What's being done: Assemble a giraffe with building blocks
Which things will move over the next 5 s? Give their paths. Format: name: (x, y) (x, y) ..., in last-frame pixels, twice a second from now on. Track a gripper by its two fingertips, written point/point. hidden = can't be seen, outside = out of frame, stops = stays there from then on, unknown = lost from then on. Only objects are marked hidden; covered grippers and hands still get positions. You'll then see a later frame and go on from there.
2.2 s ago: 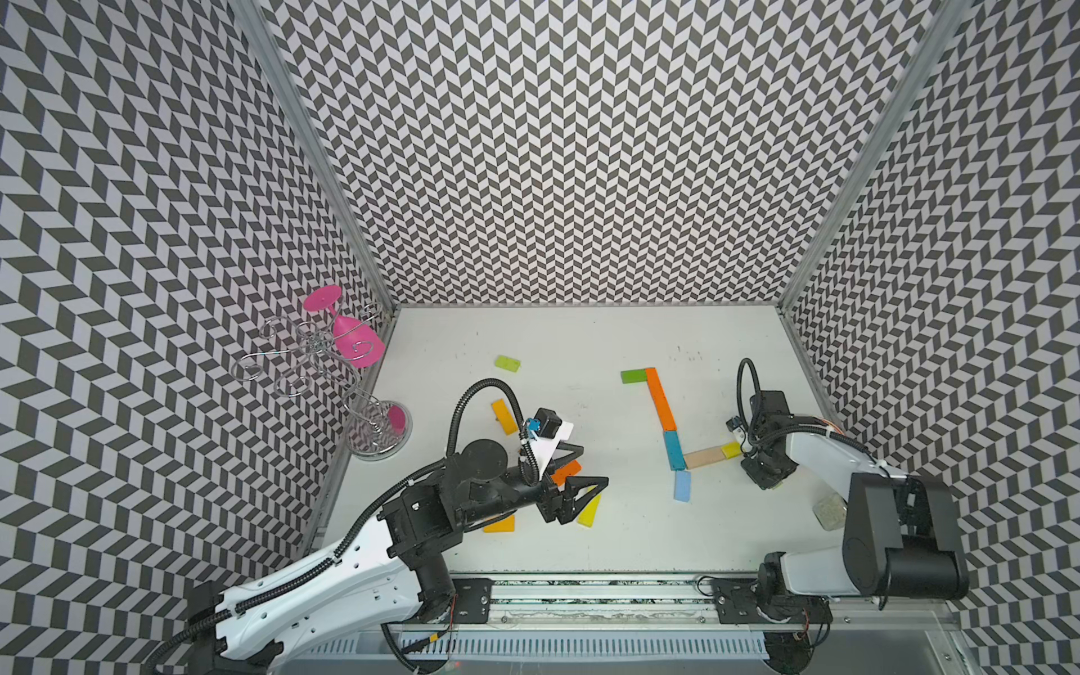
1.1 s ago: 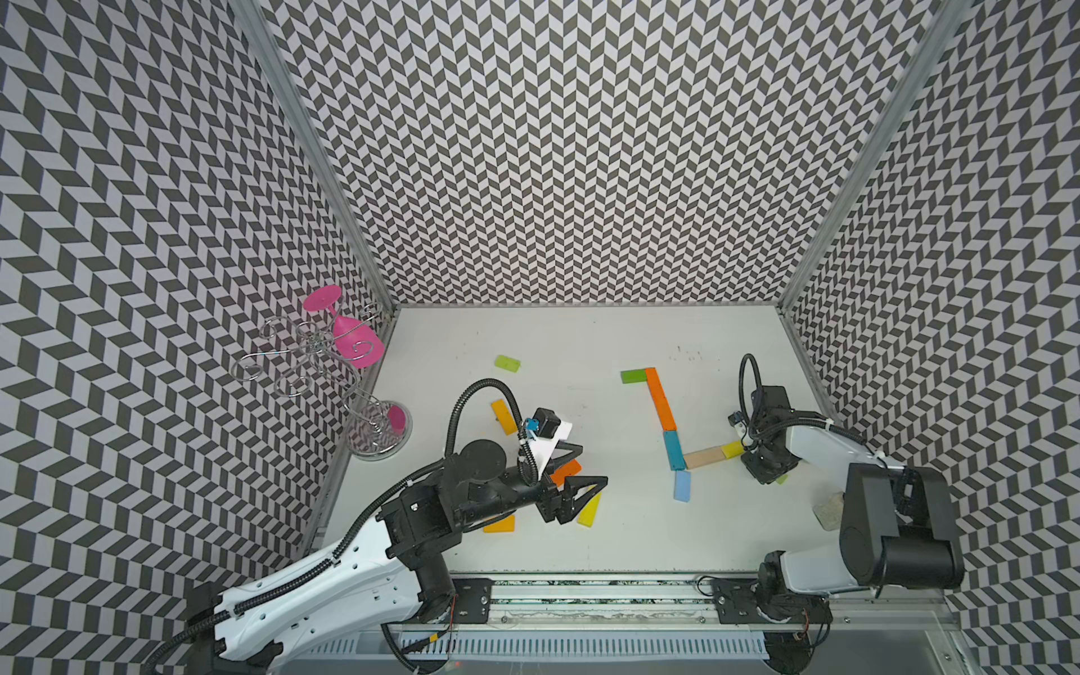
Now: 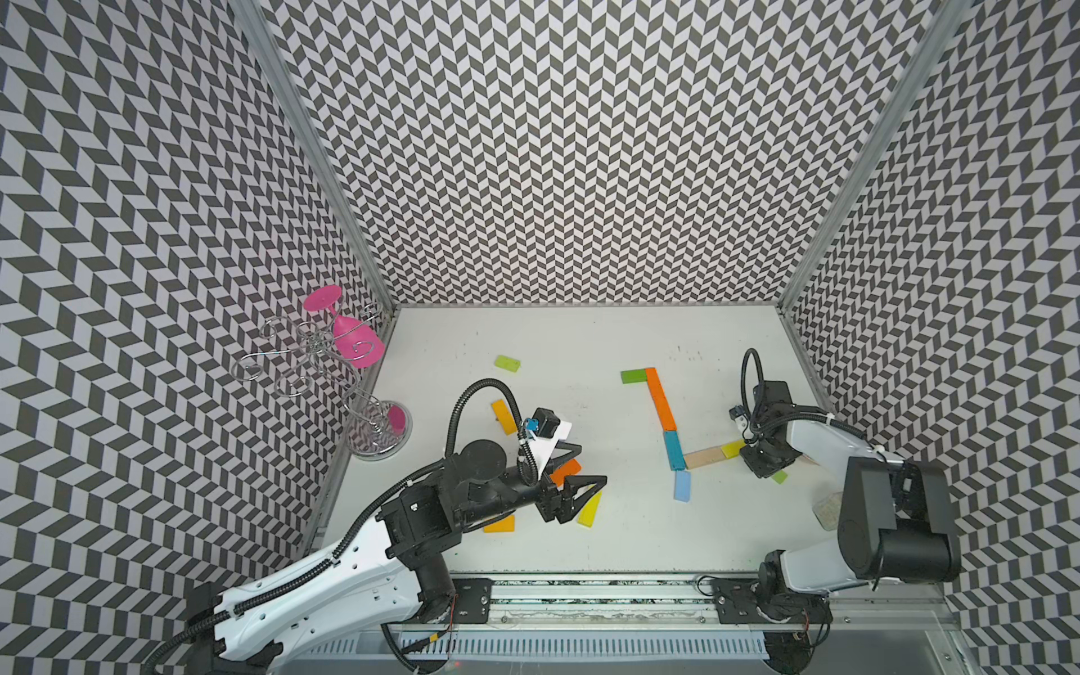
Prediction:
robot's left gripper: (582, 450)/(606, 479) (582, 450)/(606, 479) (581, 449)/(605, 478) (581, 449)/(605, 478) (581, 449)/(605, 478) (581, 449)/(605, 478) (579, 447)/(604, 475) (575, 439)/(601, 465) (556, 420)/(587, 436) (527, 399)/(561, 405) (501, 399)/(531, 391)
robot's right gripper: (759, 468)/(769, 463) (756, 467)/(767, 460) (756, 467)/(765, 461) (759, 462)/(767, 458) (758, 462)/(767, 457) (757, 461)/(767, 455) (752, 454)/(774, 443) (753, 383)/(783, 373) (662, 366)/(690, 365) (615, 433)/(640, 426) (640, 431)/(667, 425)

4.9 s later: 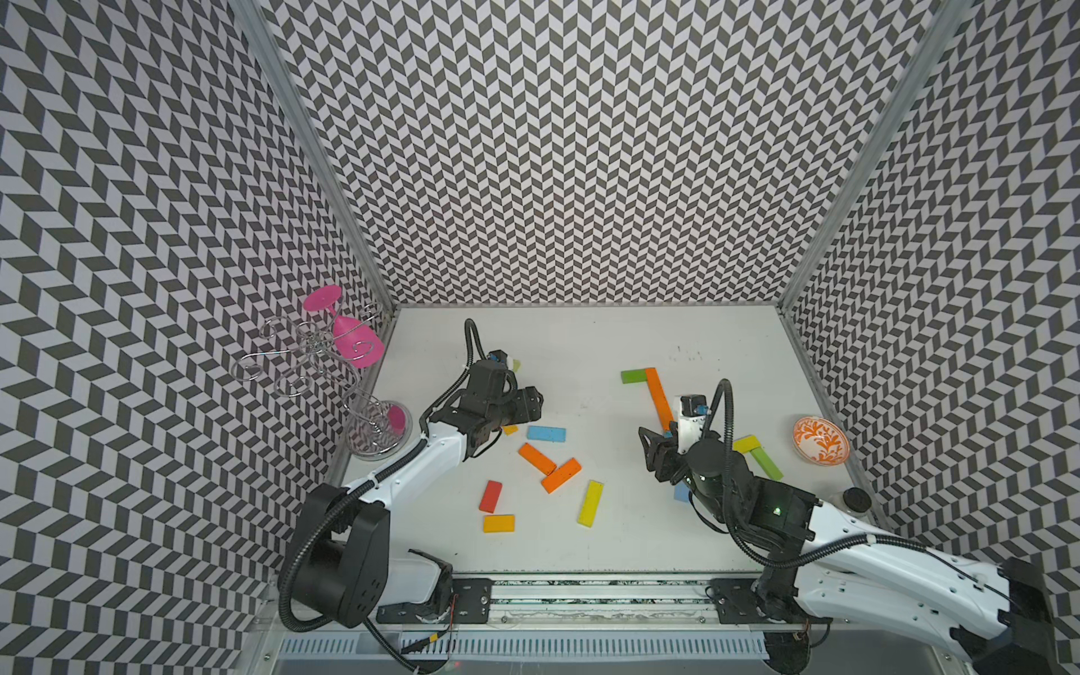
short lime green block: (508, 363) hidden hidden hidden hidden hidden hidden hidden hidden (510, 385) hidden
robot's left gripper: (511, 402)/(541, 397) (489, 388)/(521, 378) (486, 395)/(519, 389) (486, 361)/(521, 362) (494, 363)/(520, 366) (496, 367)/(517, 370) (495, 391)/(522, 392) (490, 391)/(529, 393) (492, 425)/(520, 427) (498, 433)/(509, 433) (516, 414)/(526, 416)

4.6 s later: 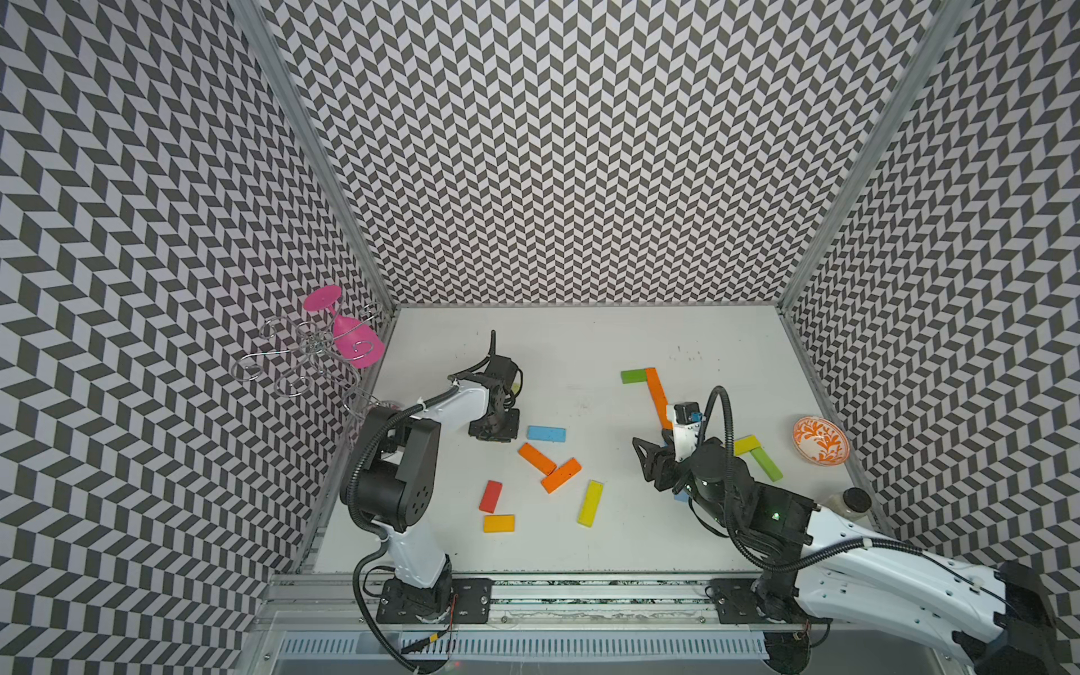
robot's left gripper: (496, 436)/(506, 436) (521, 412)/(531, 414) (517, 415)/(527, 417) (515, 408)/(531, 411) (518, 409)/(528, 410) (514, 407)/(524, 409) (511, 407)/(524, 409) (511, 395)/(539, 400) (496, 341)/(530, 344) (494, 409)/(527, 409) (519, 452)/(552, 453)

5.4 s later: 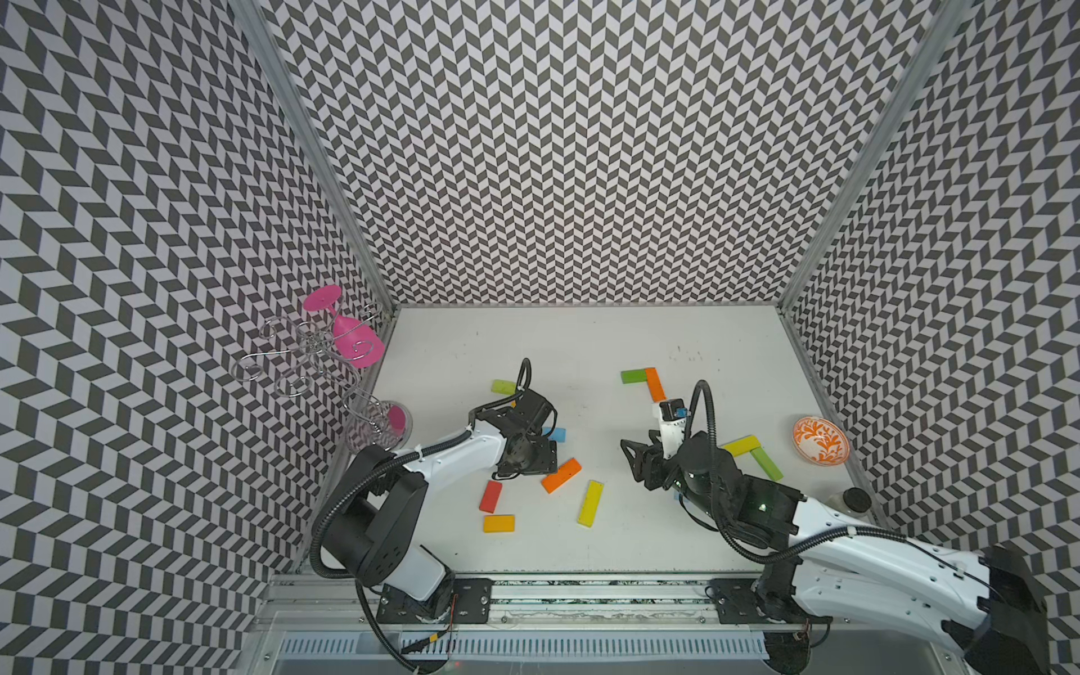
long orange block: hidden hidden (529, 458) (513, 453) (508, 448) (508, 444) stops
robot's left gripper: (519, 468)/(553, 465) (531, 459)/(558, 457) (524, 461)/(534, 461) (505, 453)/(515, 454) (503, 450)/(513, 451) (500, 445)/(510, 446) (504, 442)/(513, 443) (506, 439)/(515, 440) (499, 437)/(516, 440) (497, 435)/(524, 439) (484, 404)/(524, 407)

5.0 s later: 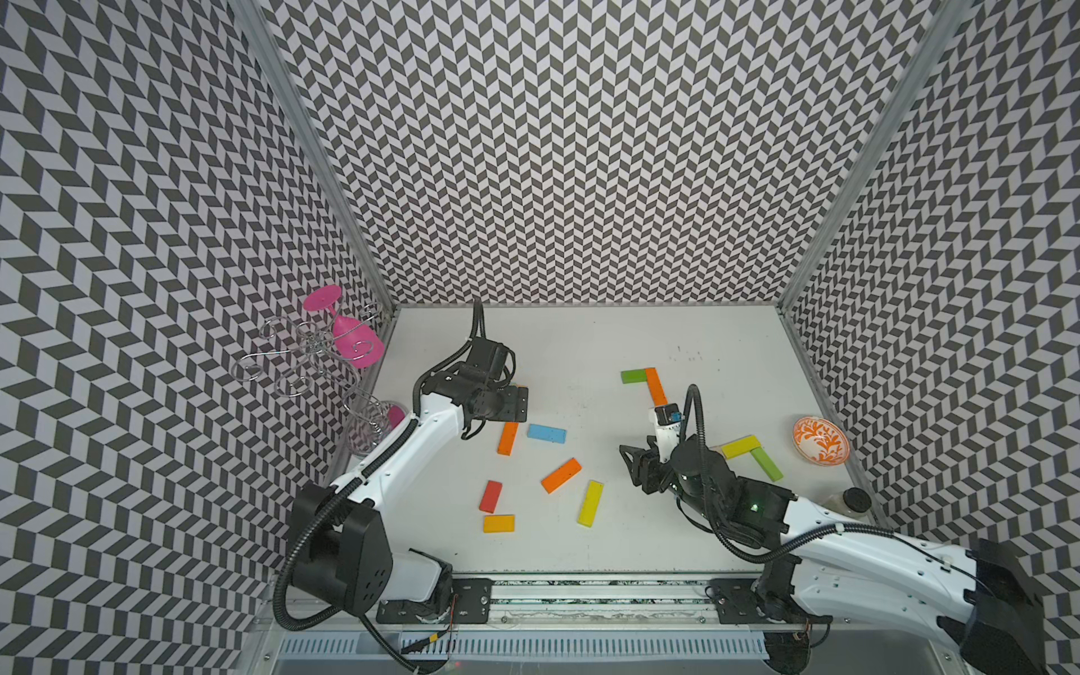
long orange block: (562, 474) (562, 474) hidden (562, 474) (562, 474) (562, 474) (561, 474) hidden hidden (501, 451) hidden
robot's left gripper: (484, 404)/(524, 407) (518, 433)/(557, 435) (528, 469)/(567, 476) (545, 465)/(579, 478) (549, 470)/(574, 483) (551, 471)/(567, 479) (549, 472)/(567, 481) (547, 469)/(556, 474) (499, 438)/(510, 438) (492, 451)/(503, 450) (491, 460)/(502, 459)

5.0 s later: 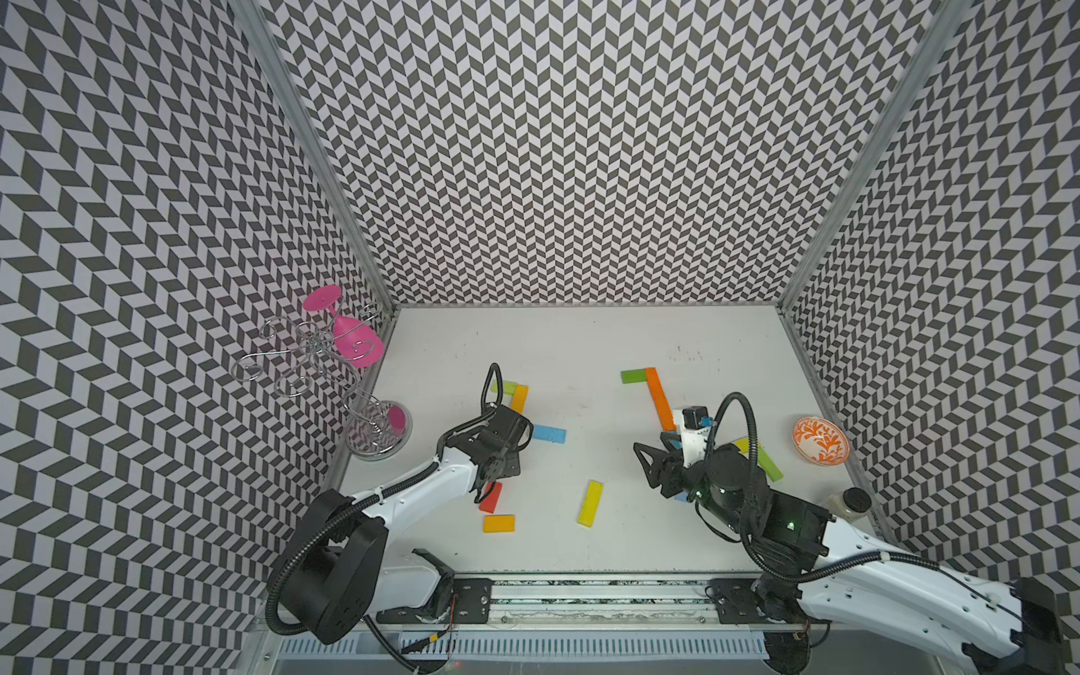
robot's left gripper: (491, 460)/(502, 459) (491, 470)/(502, 468) (497, 482)/(508, 480) (484, 484)/(518, 479) (488, 470)/(522, 469) (495, 473)/(513, 472) (490, 469)/(516, 467) (495, 471)/(511, 470) stops

